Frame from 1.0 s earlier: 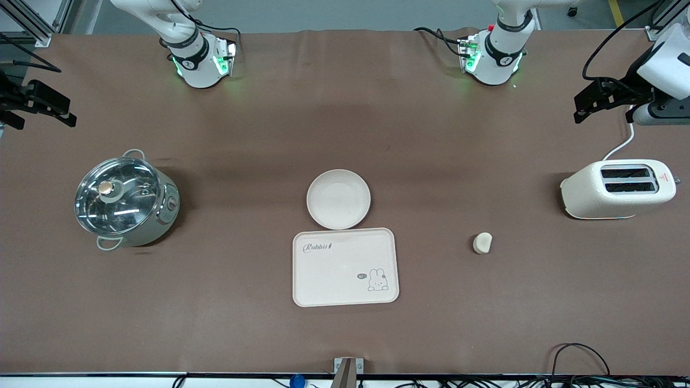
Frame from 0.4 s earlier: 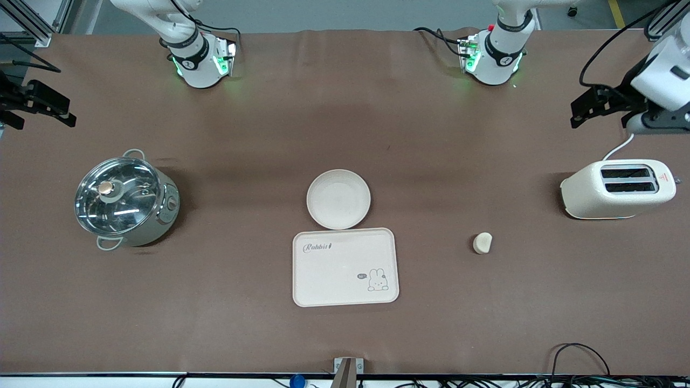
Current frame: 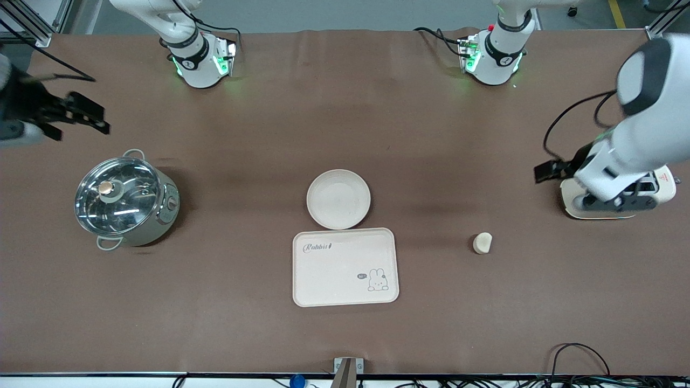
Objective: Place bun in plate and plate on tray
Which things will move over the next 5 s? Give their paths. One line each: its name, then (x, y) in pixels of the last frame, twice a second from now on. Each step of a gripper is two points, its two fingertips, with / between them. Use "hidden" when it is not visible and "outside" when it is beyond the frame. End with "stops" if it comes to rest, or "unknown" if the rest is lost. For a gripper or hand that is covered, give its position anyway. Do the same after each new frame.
small cream bun: (483, 242) (483, 242) (483, 242) (481, 242) hidden hidden hidden hidden (339, 178) (351, 183) (339, 217)
round cream plate: (339, 199) (339, 199) (339, 199) (339, 199) (339, 199) (339, 199) (339, 199) (340, 198) (343, 197) (353, 205) (343, 239)
robot's left gripper: (538, 179)/(578, 178) (495, 223)/(528, 225) (476, 235)/(501, 240) (471, 239)/(492, 244) (455, 239)/(467, 241) (377, 217)/(389, 215) (337, 195)/(349, 192) (333, 201)/(355, 195) (367, 219)/(398, 208) (444, 216)/(481, 205) (533, 195)/(579, 190)
robot's right gripper: (64, 137)/(107, 131) (137, 186)/(171, 179) (197, 201)/(226, 195) (256, 191)/(281, 186) (284, 190)/(307, 187) (293, 190)/(311, 189) (304, 192)/(318, 191) (312, 193)/(313, 193) (314, 195)/(315, 195) (324, 195)/(325, 195) (309, 235)/(310, 236)

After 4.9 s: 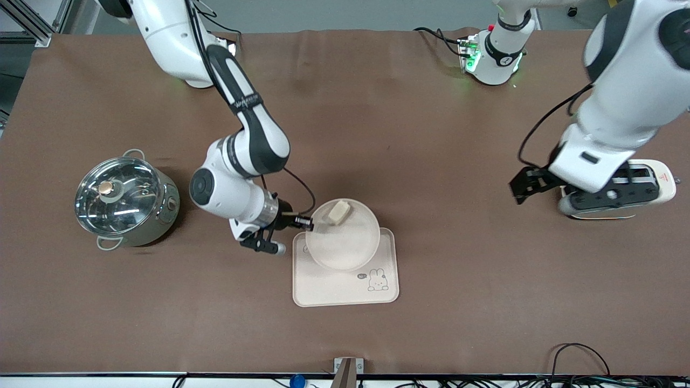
small cream bun: (339, 212) (340, 231) (341, 236) (339, 243) (333, 249) stops
round cream plate: (343, 235) (343, 253) (345, 258) (342, 264) (336, 271) stops
robot's left gripper: (520, 200)/(565, 194) (563, 170)/(612, 165) (568, 129)/(614, 126) (565, 128)/(611, 125) (567, 128)/(613, 125) stops
robot's right gripper: (310, 229)/(312, 229) (312, 247)/(314, 247) (316, 251)/(317, 251) (313, 256)/(314, 256) (304, 264)/(305, 264) (305, 263)/(306, 263) (306, 262)/(311, 263) (301, 258)/(325, 262) (268, 253)/(295, 258) (155, 211)/(185, 214) (58, 158)/(99, 157)

